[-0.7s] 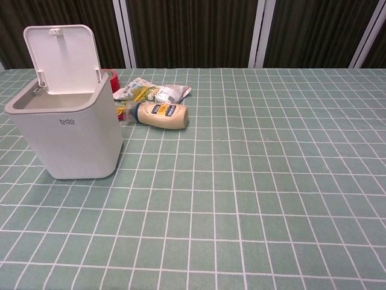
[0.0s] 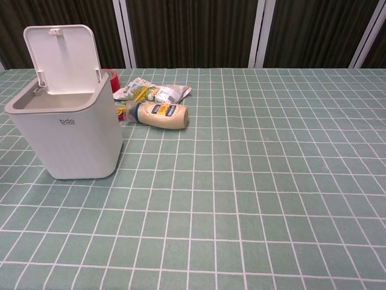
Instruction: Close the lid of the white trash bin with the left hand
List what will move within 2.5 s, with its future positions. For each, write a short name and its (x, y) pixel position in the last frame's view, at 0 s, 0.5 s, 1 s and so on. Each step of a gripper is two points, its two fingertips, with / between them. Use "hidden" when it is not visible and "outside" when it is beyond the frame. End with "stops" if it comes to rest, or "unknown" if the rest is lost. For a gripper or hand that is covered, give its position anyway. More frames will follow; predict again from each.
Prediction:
white trash bin lid: (65, 60) (65, 60) (63, 60) (60, 73) (60, 92) (61, 91)
left gripper: outside (57, 24)/(33, 43) (68, 22)/(46, 42) (53, 57)/(25, 80) (51, 102)/(10, 122) outside

